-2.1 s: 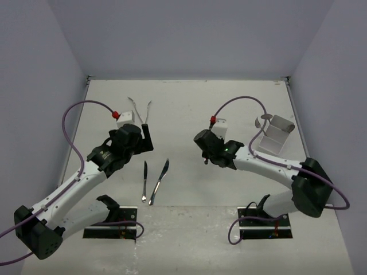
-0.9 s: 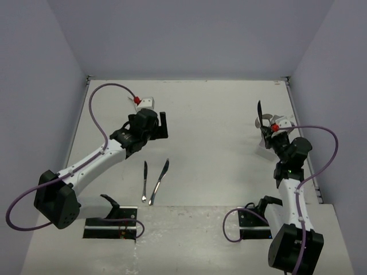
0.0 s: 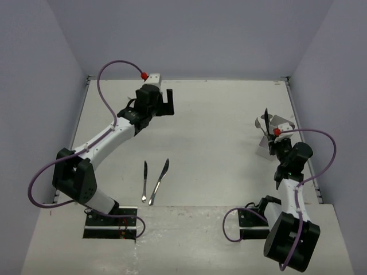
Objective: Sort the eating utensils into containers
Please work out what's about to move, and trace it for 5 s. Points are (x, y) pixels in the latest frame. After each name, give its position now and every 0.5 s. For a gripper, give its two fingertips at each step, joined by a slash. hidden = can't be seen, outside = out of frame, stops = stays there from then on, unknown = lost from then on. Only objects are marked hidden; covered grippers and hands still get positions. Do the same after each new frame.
silver table knife: (269, 131) (259, 142) (259, 143) hidden (259, 143) (259, 143) (259, 143) hidden hidden hidden hidden
silver table knife: (159, 181) (159, 181) (159, 181) (159, 181) (159, 181) (159, 181) (161, 178) (173, 160) (191, 138) (199, 136) (204, 135)
robot's left gripper: (152, 106)/(172, 106) (150, 103)/(170, 103) (142, 117)/(162, 116) (144, 168)/(163, 171) (148, 184)/(164, 188) (152, 185)/(159, 187) (157, 185)/(157, 185) (172, 165)/(172, 165) (191, 142)/(191, 142) (198, 142)/(198, 142) (202, 141)/(202, 141)
robot's right gripper: (268, 135)/(269, 134) (267, 133)/(277, 130) (246, 105)/(269, 97) (227, 112)/(249, 111) (239, 114)/(261, 118) (249, 115)/(270, 123) (254, 110)/(276, 119) (241, 119)/(262, 125) (211, 139)/(225, 140) (203, 133)/(213, 136) (198, 130)/(206, 132)

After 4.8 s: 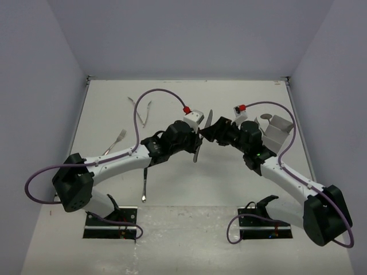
silver table knife: (203, 135) (205, 134) (212, 131) (266, 125) (269, 129) (265, 133) (261, 133) stops
slim silver knife: (144, 181) (144, 181) (144, 181) (144, 181) (144, 181) (144, 181) (144, 181) (146, 180) (156, 171) (176, 147) (192, 129)
robot's left gripper: (201, 142)/(201, 142) (203, 140)/(203, 140) (197, 135)/(211, 142) (174, 128)/(194, 134) (154, 144)/(174, 147) (141, 163)/(162, 162) (138, 184)/(152, 183) (143, 189)/(151, 188) (151, 182)/(151, 182) (175, 150)/(175, 150) (192, 138)/(192, 138)
robot's right gripper: (200, 131)/(210, 133) (198, 129)/(204, 131) (207, 129)/(207, 129) (266, 115)/(266, 115) (273, 123)/(274, 123) (263, 122)/(285, 124) (266, 114)/(288, 118) (265, 117)/(287, 122) (264, 117)/(285, 121) (214, 137)/(229, 131) (197, 139)/(211, 135)

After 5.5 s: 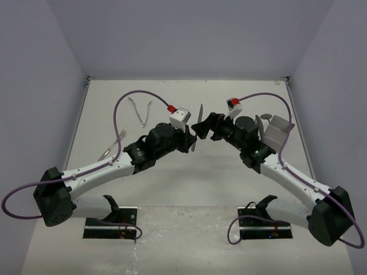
slim silver knife: (197, 127) (200, 125) (238, 119) (266, 131) (263, 134) stops
small silver fork: (135, 109) (135, 109) (135, 109) (135, 109) (135, 109) (135, 109) (135, 109) (135, 110) (141, 102) (174, 107) (208, 129)
robot's left gripper: (196, 138)/(196, 138) (198, 136)/(198, 136) (174, 128)/(193, 134) (129, 129)/(148, 124) (117, 133)/(134, 125) (112, 139)/(130, 132) (126, 107)/(142, 101) (131, 113)/(139, 110) (136, 112)/(136, 112) (186, 105)/(186, 105) (210, 135)/(210, 135)
robot's right gripper: (192, 126)/(207, 125) (195, 127)/(196, 127) (245, 114)/(246, 114) (268, 131)/(269, 130) (261, 129)/(271, 127) (243, 120)/(262, 111) (240, 120)/(258, 112) (253, 116)/(274, 114) (259, 116)/(281, 117) (219, 125)/(233, 116) (207, 126)/(216, 115)

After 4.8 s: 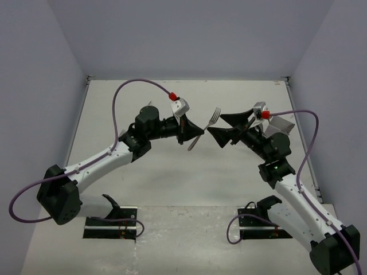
small silver fork: (205, 128) (213, 129) (224, 119) (274, 109) hidden hidden hidden hidden (271, 122) (270, 123) (269, 127)
small silver fork: (147, 114) (147, 114) (147, 114) hidden (147, 114) (147, 114) (147, 114) (147, 114) (147, 114) (153, 112) (181, 107)
robot's left gripper: (204, 131)/(204, 131) (212, 133)/(212, 133) (207, 122)/(215, 137) (155, 115)/(174, 118) (141, 122)/(159, 122) (142, 121)/(160, 121) (141, 119)/(158, 120) (141, 116)/(159, 117) (145, 117)/(156, 118) (150, 118)/(150, 118) (178, 108)/(178, 108)
robot's right gripper: (208, 127)/(220, 115) (209, 124)/(213, 119) (218, 115)/(218, 115) (278, 108)/(279, 108) (280, 119)/(280, 120) (277, 122)/(278, 122) (284, 109)/(284, 109) (268, 115)/(289, 115) (269, 106)/(294, 108) (267, 108)/(291, 110) (214, 130)/(226, 121)

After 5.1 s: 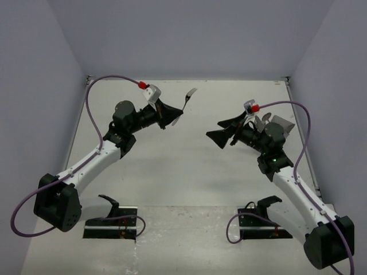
small silver fork: (185, 107) (196, 122) (213, 116) (244, 106) (282, 117) (281, 122) (270, 128) (270, 128) (270, 128) hidden (270, 128)
large silver fork: hidden hidden hidden hidden (112, 146) (112, 146) (112, 146) (112, 146) (113, 146) (137, 128) (165, 118)
robot's left gripper: (182, 112)/(182, 112) (195, 127)/(195, 127) (197, 127)/(197, 128) (169, 109)/(186, 116) (120, 122)/(139, 115) (103, 131)/(121, 123) (104, 137)/(123, 136) (104, 143)/(121, 143) (114, 143)/(117, 143) (126, 132)/(126, 132) (168, 115)/(168, 115)
robot's right gripper: (207, 132)/(218, 122) (195, 124)/(202, 116) (197, 119)/(197, 118) (246, 102)/(246, 101) (281, 113)/(281, 113) (280, 119)/(280, 119) (270, 114)/(286, 117) (269, 94)/(292, 94) (270, 95)/(293, 95) (270, 100)/(293, 100) (202, 128)/(214, 119)

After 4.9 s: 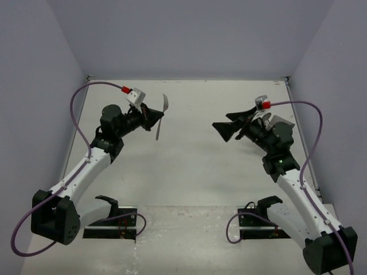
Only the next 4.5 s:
large silver fork: (162, 117) (178, 124) (184, 128) (186, 127) (233, 117) (283, 122) (280, 123) (279, 119) (272, 127) (271, 128)
robot's left gripper: (163, 113)/(163, 113) (180, 122)/(180, 122) (187, 125)/(187, 125) (189, 123)/(189, 123) (179, 115)/(192, 128) (148, 121)/(168, 124) (143, 125)/(161, 125) (143, 126)/(161, 127) (140, 126)/(159, 125) (122, 122)/(142, 116)
robot's right gripper: (214, 123)/(226, 114) (188, 118)/(198, 113) (185, 112)/(191, 110) (184, 116)/(185, 116) (203, 108)/(204, 108) (287, 114)/(287, 114) (281, 113)/(281, 114) (282, 106)/(282, 106) (271, 107)/(294, 109) (292, 118)/(313, 132)

